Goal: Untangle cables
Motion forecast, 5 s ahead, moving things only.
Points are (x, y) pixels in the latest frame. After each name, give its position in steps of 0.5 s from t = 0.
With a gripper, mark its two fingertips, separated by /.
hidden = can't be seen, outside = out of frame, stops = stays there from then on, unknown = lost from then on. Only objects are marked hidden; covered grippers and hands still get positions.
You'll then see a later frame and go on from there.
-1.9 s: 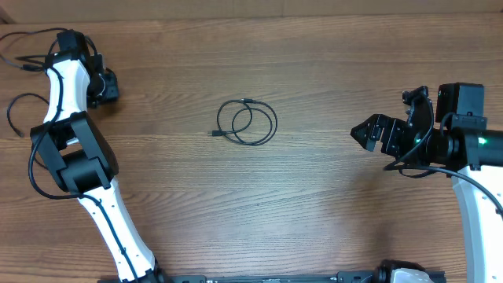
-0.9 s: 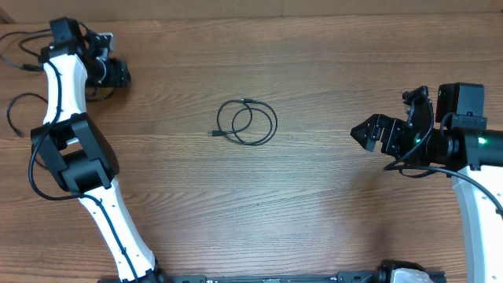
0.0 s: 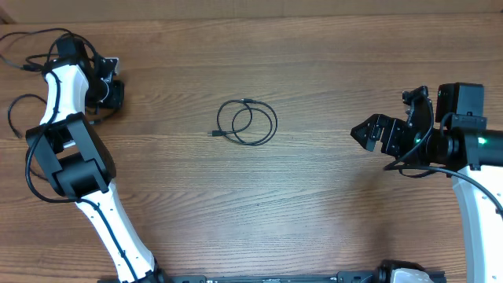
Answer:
long black cable with silver plug: (57, 134) (50, 154) (33, 176) (26, 186) (23, 188) (22, 189) (25, 169) (30, 153) (36, 140) (38, 142) (35, 153)
robot's left gripper: (121, 104)/(122, 104) (109, 121)/(109, 121) (77, 132)/(77, 132) (46, 163)/(75, 142) (11, 210)/(38, 177) (30, 208)/(47, 184) (44, 176)/(44, 176) (64, 146)/(64, 146) (22, 182)/(41, 174) (38, 116)/(73, 101) (78, 134)/(108, 131)

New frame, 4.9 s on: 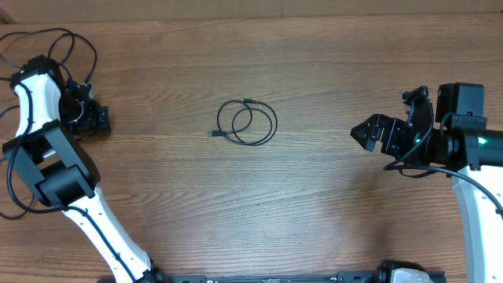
long black cable with silver plug: (38, 151) (25, 164) (14, 168) stops
thin coiled black USB cable: (246, 123) (246, 123) (246, 123) (246, 123) (246, 123) (246, 123) (246, 122) (246, 122) (220, 122) (163, 129) (111, 153)
robot's left gripper: (81, 134)/(111, 130) (68, 145)/(71, 145) (44, 151)/(66, 145) (113, 85)/(139, 73) (203, 95)/(235, 95) (212, 125)/(245, 130) (212, 109)/(241, 112) (223, 121)/(223, 121) (185, 99)/(185, 99) (103, 116)/(103, 116) (35, 147)/(35, 147)

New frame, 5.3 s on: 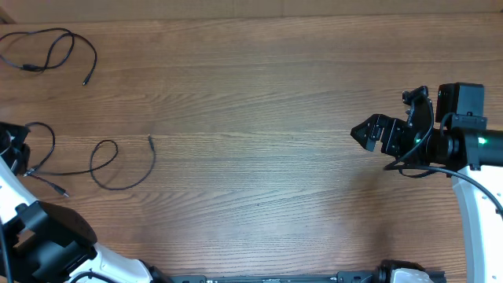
thin coiled black USB cable: (88, 167) (99, 167) (108, 168) (112, 170) (114, 172) (112, 171) (109, 166) (105, 157) (86, 168) stops
robot's left gripper: (24, 173)/(24, 172) (55, 162)/(56, 162) (96, 162)/(97, 160) (109, 184)/(118, 170) (107, 200)/(127, 169) (104, 204)/(124, 172) (102, 182)/(105, 178) (78, 164)/(78, 163) (47, 165)/(81, 143) (115, 140)/(138, 115) (218, 143)/(255, 144)

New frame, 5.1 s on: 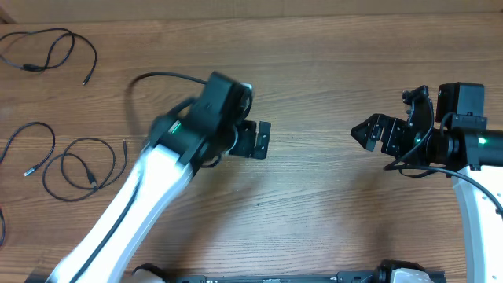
robot's left gripper: (223, 132)/(264, 137) (140, 163)/(194, 164) stops
robot's right gripper: (354, 133)/(388, 145) (354, 131)/(387, 143) (354, 225)/(392, 225) (354, 225)/(392, 225) (360, 230)/(402, 225) (363, 190)/(409, 179) (349, 163)/(388, 154) (353, 161)/(392, 155) stops

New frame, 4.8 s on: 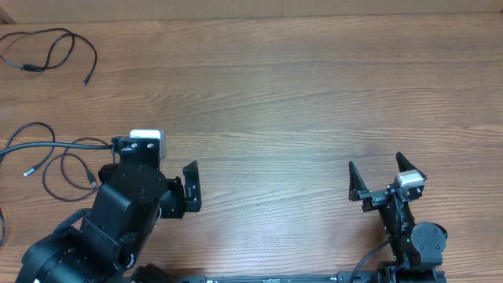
robot's left gripper: (140, 163)/(193, 164) (135, 172)/(189, 173) (144, 178)/(189, 178) (148, 185)/(190, 188) (153, 179)/(194, 185) (157, 167)/(198, 179) (158, 155)/(200, 168) (153, 163)/(193, 169) (142, 165)/(183, 166) (135, 166)/(176, 165) (135, 166)/(177, 165)

